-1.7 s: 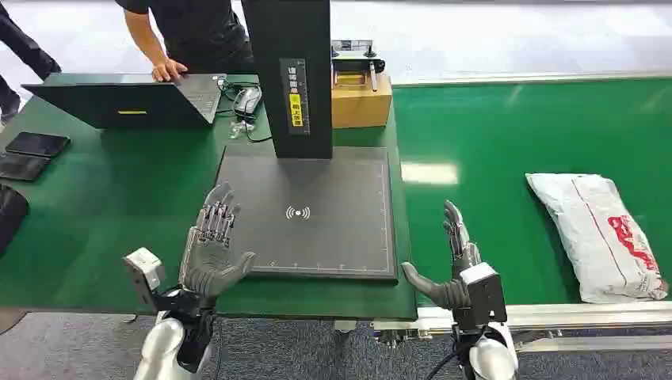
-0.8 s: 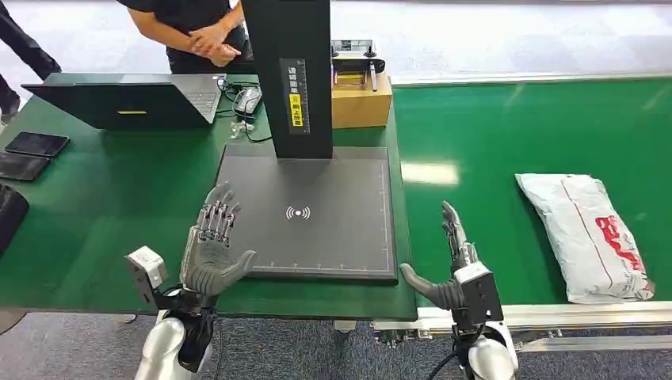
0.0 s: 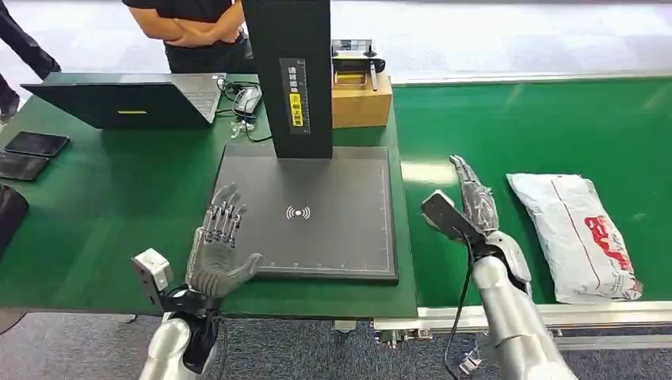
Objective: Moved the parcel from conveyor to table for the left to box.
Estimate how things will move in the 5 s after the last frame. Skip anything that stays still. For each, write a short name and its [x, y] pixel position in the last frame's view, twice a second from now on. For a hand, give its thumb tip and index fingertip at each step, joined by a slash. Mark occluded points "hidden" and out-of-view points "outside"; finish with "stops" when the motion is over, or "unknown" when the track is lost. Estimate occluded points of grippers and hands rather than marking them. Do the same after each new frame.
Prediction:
white plastic parcel with red print: [574, 237] [567, 237] [560, 237] [554, 237] [547, 237] [541, 237] [538, 234] [535, 229] [532, 226] [534, 218] [551, 173]
left robot hand: [259, 255]/[234, 185] [254, 261]/[228, 193] [250, 266]/[221, 199] [248, 269]/[218, 201] [251, 271]/[223, 200] [255, 269]/[226, 197] [254, 269]/[226, 198] [254, 270]/[225, 199] [252, 269]/[224, 199] [250, 267]/[220, 195] [250, 262]/[216, 187]
right robot hand: [428, 218]/[454, 156] [441, 207]/[466, 150] [453, 209]/[485, 164] [483, 219]/[525, 196] [501, 242]/[547, 202] [512, 257]/[551, 213] [520, 260]/[554, 225] [527, 261]/[555, 237] [530, 262]/[555, 244] [532, 257]/[558, 240] [552, 227]/[583, 205]

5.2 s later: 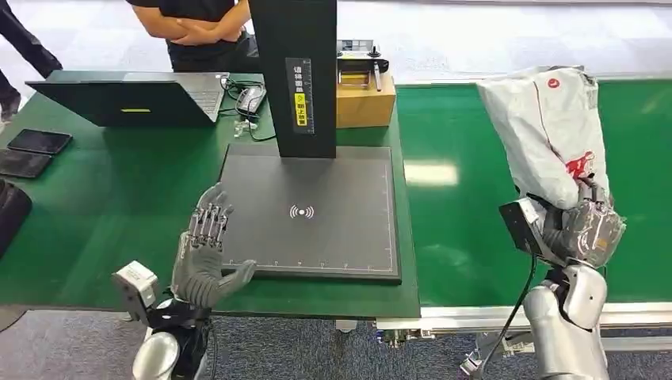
white plastic parcel with red print: [551, 145] [393, 153] [344, 187] [334, 192] [323, 197] [312, 202] stops
left robot hand: [253, 261]/[220, 184] [261, 254]/[229, 172] [258, 251]/[228, 170] [262, 247]/[231, 166] [265, 244]/[235, 161] [269, 240]/[238, 156] [278, 242]/[249, 161] [272, 252]/[240, 175] [268, 258]/[240, 178] [278, 258]/[254, 176] [310, 251]/[287, 165]
right robot hand: [549, 207]/[584, 181] [421, 202]/[425, 164] [381, 208]/[370, 174] [370, 216]/[358, 173] [359, 223]/[347, 171] [349, 231]/[336, 169] [329, 219]/[341, 146] [376, 212]/[412, 142] [414, 247]/[458, 180] [433, 271]/[480, 207] [423, 278]/[466, 217]

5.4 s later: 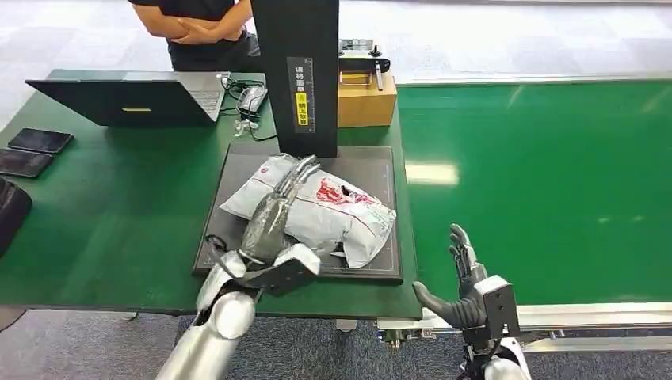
white plastic parcel with red print: [312, 207] [312, 207] [312, 207] [307, 203] [285, 218] [274, 219] [237, 203] [136, 211] [75, 217] [70, 216] [77, 215]
left robot hand: [335, 245]/[313, 157] [396, 247]/[421, 176] [376, 248]/[402, 198] [365, 242]/[372, 206] [351, 238]/[357, 206] [340, 226]/[347, 193] [302, 208]/[306, 172] [203, 192]/[200, 158] [136, 179]/[122, 152] [124, 174]/[98, 144] [123, 171]/[85, 136]
right robot hand: [415, 283]/[455, 225] [414, 282]/[455, 224] [419, 281]/[462, 226] [422, 280]/[465, 227] [422, 280]/[466, 228] [423, 279]/[468, 227] [425, 279]/[469, 227] [427, 283]/[471, 230] [428, 281]/[473, 230] [428, 277]/[473, 226] [428, 274]/[473, 222]

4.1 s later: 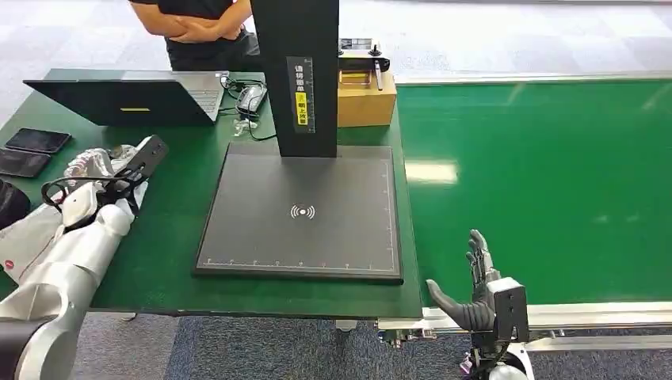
white plastic parcel with red print: [65, 217] [72, 216] [78, 215] [95, 214] [121, 215] stops
left robot hand: [125, 176]/[108, 151] [124, 173]/[95, 143] [122, 170]/[82, 134] [140, 174]/[97, 136] [176, 182]/[140, 146] [166, 160]/[134, 125] [165, 149]/[136, 112] [196, 181]/[169, 134] [228, 212]/[202, 156] [249, 245]/[224, 180] [223, 265]/[186, 197]
right robot hand: [428, 280]/[474, 230] [428, 277]/[473, 225] [428, 273]/[473, 221] [428, 270]/[471, 218] [426, 269]/[469, 216] [424, 269]/[467, 216] [420, 269]/[463, 215] [405, 268]/[446, 207] [390, 266]/[429, 200] [383, 279]/[422, 207] [370, 294]/[403, 218]
human hand on the left: outside outside outside outside outside outside outside outside outside [211, 49]/[211, 55] [195, 65]/[186, 76]
human hand on the right: [180, 20]/[170, 39] [180, 20]/[170, 39] [180, 20]/[170, 39] [180, 20]/[170, 39] [180, 20]/[170, 39] [180, 20]/[170, 39] [179, 20]/[170, 38] [175, 19]/[169, 36] [172, 19]/[168, 33] [192, 30]/[191, 40] outside

